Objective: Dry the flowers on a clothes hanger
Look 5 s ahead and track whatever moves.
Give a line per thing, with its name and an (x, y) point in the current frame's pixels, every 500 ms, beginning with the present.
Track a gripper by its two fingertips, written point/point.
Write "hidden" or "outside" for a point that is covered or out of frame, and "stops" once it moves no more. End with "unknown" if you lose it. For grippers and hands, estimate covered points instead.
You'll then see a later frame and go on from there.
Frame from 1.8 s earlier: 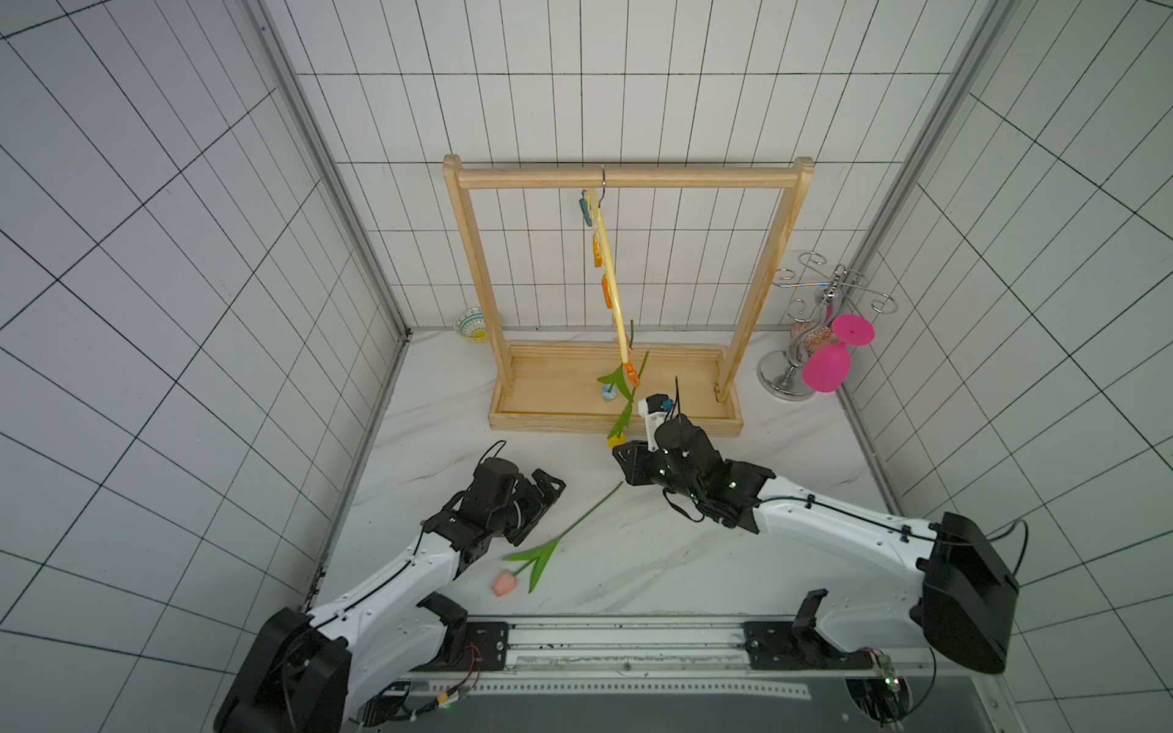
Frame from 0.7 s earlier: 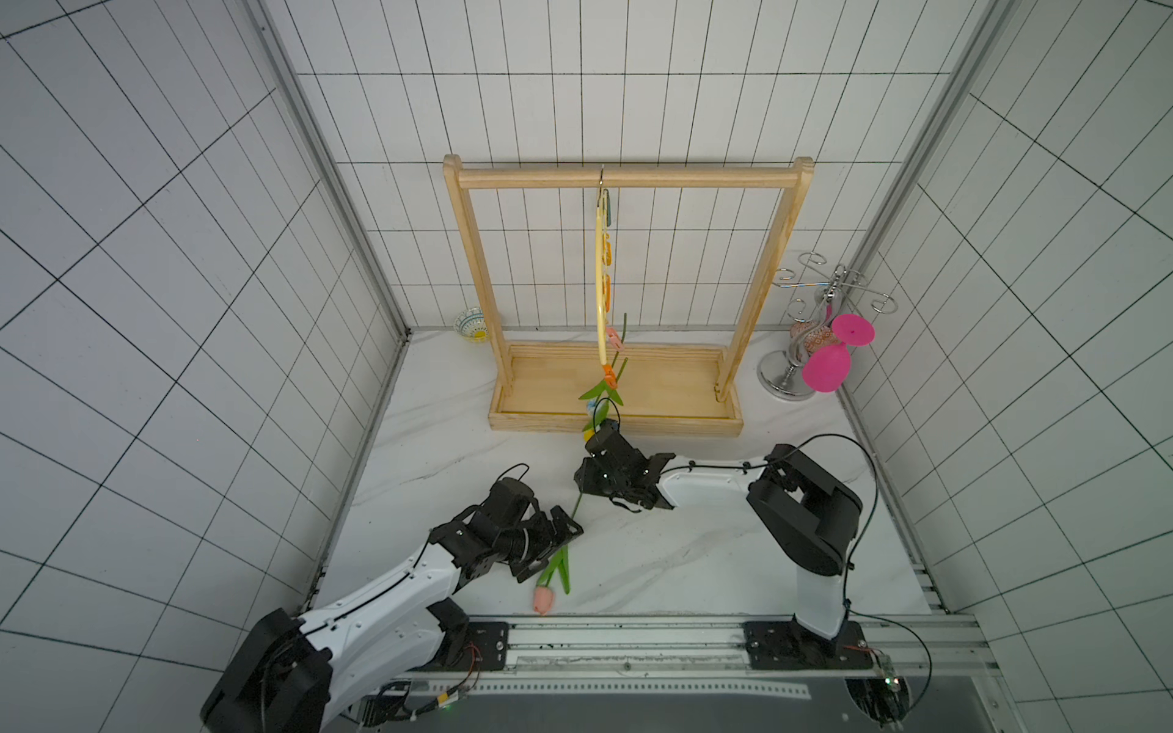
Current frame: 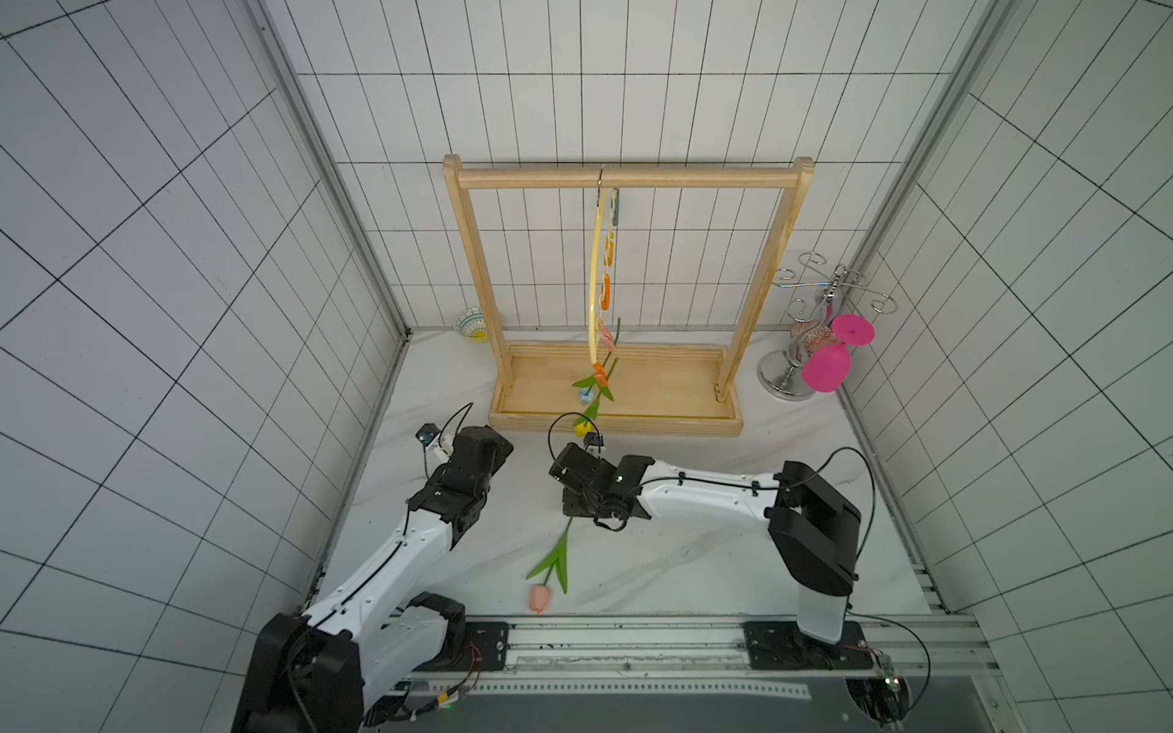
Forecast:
pink tulip: (557, 550) (557, 550) (556, 548) (559, 542) (562, 531) (574, 497) (605, 467) (626, 464) (621, 447) (619, 418) (621, 387)
yellow clothes hanger with pegs: (599, 275) (597, 274) (596, 274) (596, 274) (596, 274) (598, 274) (603, 273) (608, 268) (607, 263) (609, 258) (610, 249)
yellow tulip: (594, 399) (587, 405) (584, 401) (583, 403) (582, 404) (585, 404) (604, 405) (633, 402) (643, 396) (649, 390) (654, 381)
blue tulip: (598, 374) (594, 370) (585, 368) (587, 372) (590, 371) (591, 370) (598, 370) (617, 371) (618, 368) (619, 362) (624, 351)
robot's left gripper: (463, 468)/(493, 434) (432, 485)/(458, 445) (431, 487)/(457, 447) (431, 488)/(457, 447) (432, 487)/(458, 447) (435, 483)/(462, 443) (458, 467)/(488, 436) (489, 442)/(517, 423) (536, 352)/(556, 341) (573, 293)/(590, 294) (585, 283)/(606, 286)
robot's right gripper: (570, 498)/(588, 500) (571, 498)/(586, 502) (563, 509)/(576, 514) (569, 513)/(570, 513) (561, 501)/(562, 501) (571, 453)/(572, 453) (609, 429)/(609, 429) (628, 427)/(629, 427) (624, 428)/(625, 428) (618, 362)/(618, 362) (625, 353)/(626, 353)

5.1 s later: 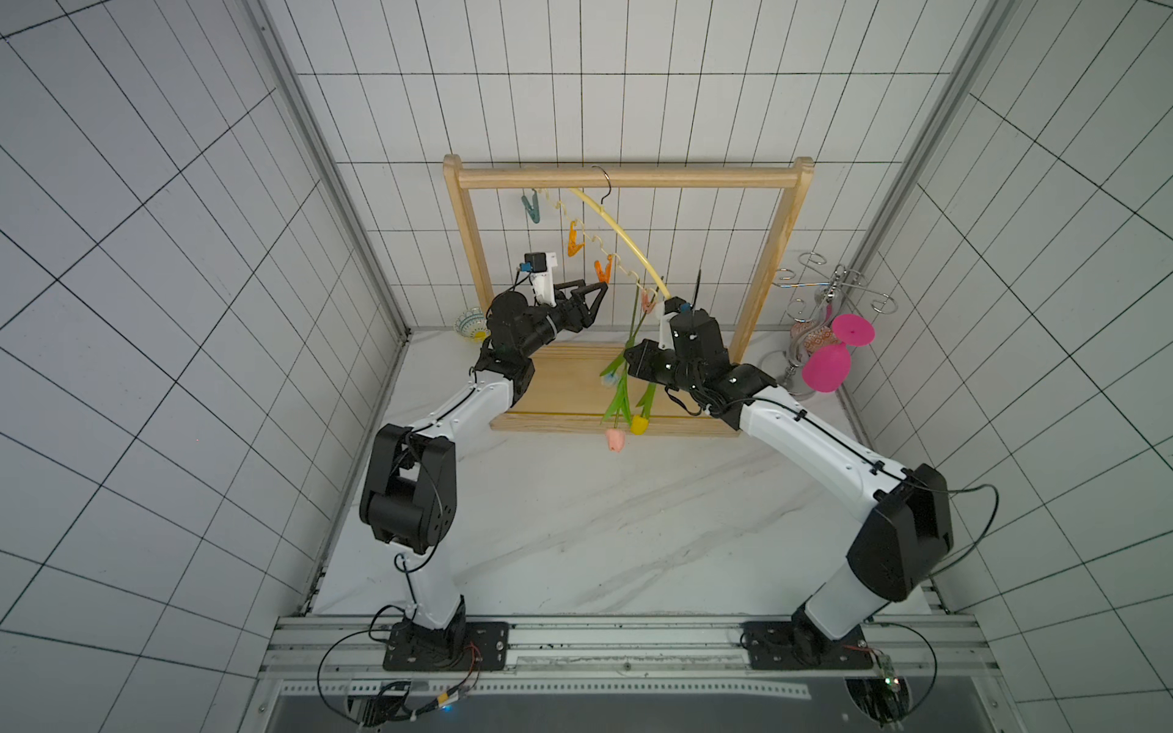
pink tulip: (621, 383) (618, 383) (617, 380) (615, 377) (613, 375) (608, 369) (598, 363) (592, 358) (592, 359) (604, 321) (591, 342)
robot's left gripper: (586, 282)/(607, 286) (597, 273)/(617, 275) (600, 270)/(612, 271) (598, 267)/(613, 268) (603, 264)/(609, 265) (597, 266)/(604, 267) (593, 267)/(601, 267) (597, 271)/(605, 271) (594, 279)/(611, 279) (594, 287)/(610, 287) (593, 293)/(610, 293)
robot's right gripper: (625, 353)/(626, 354) (621, 355)/(622, 355) (621, 352)/(621, 352) (618, 345)/(619, 345) (618, 344)/(619, 345) (612, 345)/(613, 345) (599, 329)/(599, 329) (597, 325)/(598, 325) (598, 325)/(598, 325) (600, 330)/(607, 333) (596, 351)/(603, 354)

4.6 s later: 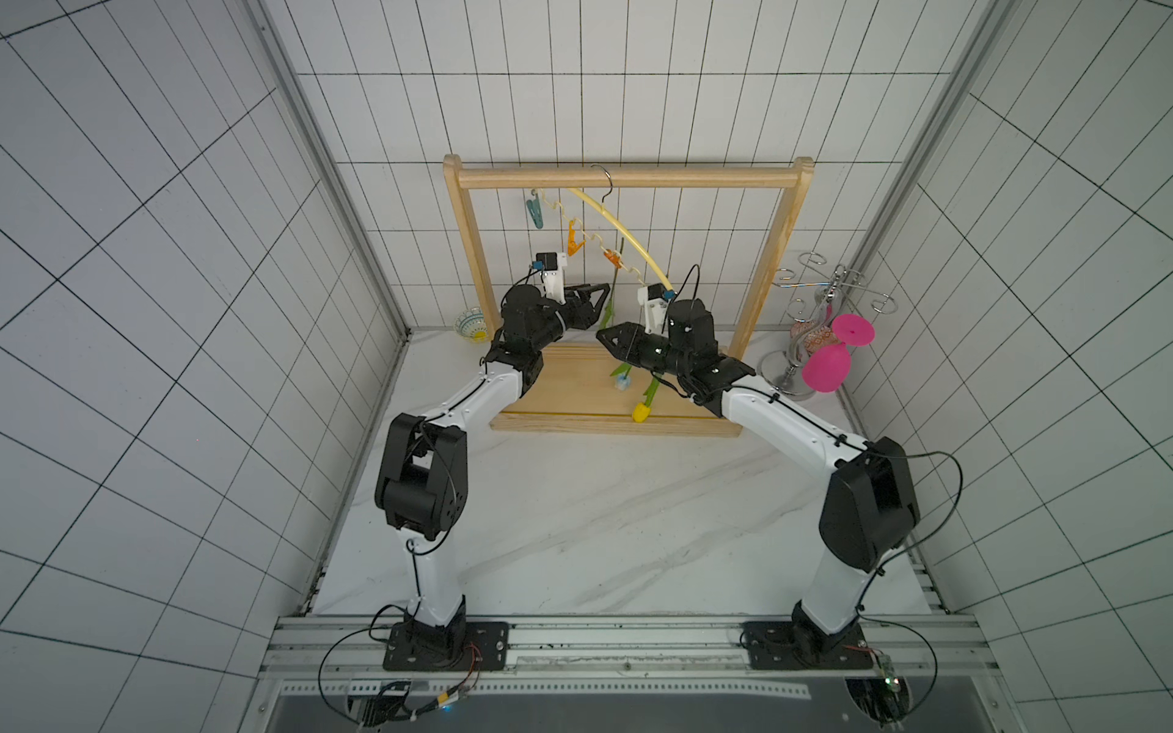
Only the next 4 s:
pink tulip: (607, 312) (587, 350) (608, 319) (585, 355) (585, 362) (596, 357) (597, 336) (600, 342) (591, 343)
yellow clothes hanger with pegs: (612, 246) (609, 253) (613, 261) (608, 266) (608, 269) stops
yellow tulip: (658, 374) (656, 378) (650, 385) (640, 395) (634, 400) (629, 403) (623, 408) (604, 404) (593, 406)
blue tulip: (634, 350) (625, 359) (629, 368) (619, 373) (618, 371) (621, 366) (606, 374) (606, 373) (591, 372)
robot's left gripper: (593, 287)/(610, 288) (594, 293)/(611, 294) (600, 295)/(616, 295) (600, 300)/(616, 301) (574, 306)/(609, 307) (527, 344)/(570, 343) (496, 445)/(536, 434) (502, 433)/(540, 420) (503, 431)/(542, 419)
robot's right gripper: (599, 333)/(606, 336) (594, 355)/(603, 358) (597, 393)/(609, 391) (606, 421)/(626, 402) (638, 414)/(660, 391) (691, 401)/(730, 390) (730, 426)/(772, 424) (770, 427)/(813, 432) (780, 418)/(826, 430)

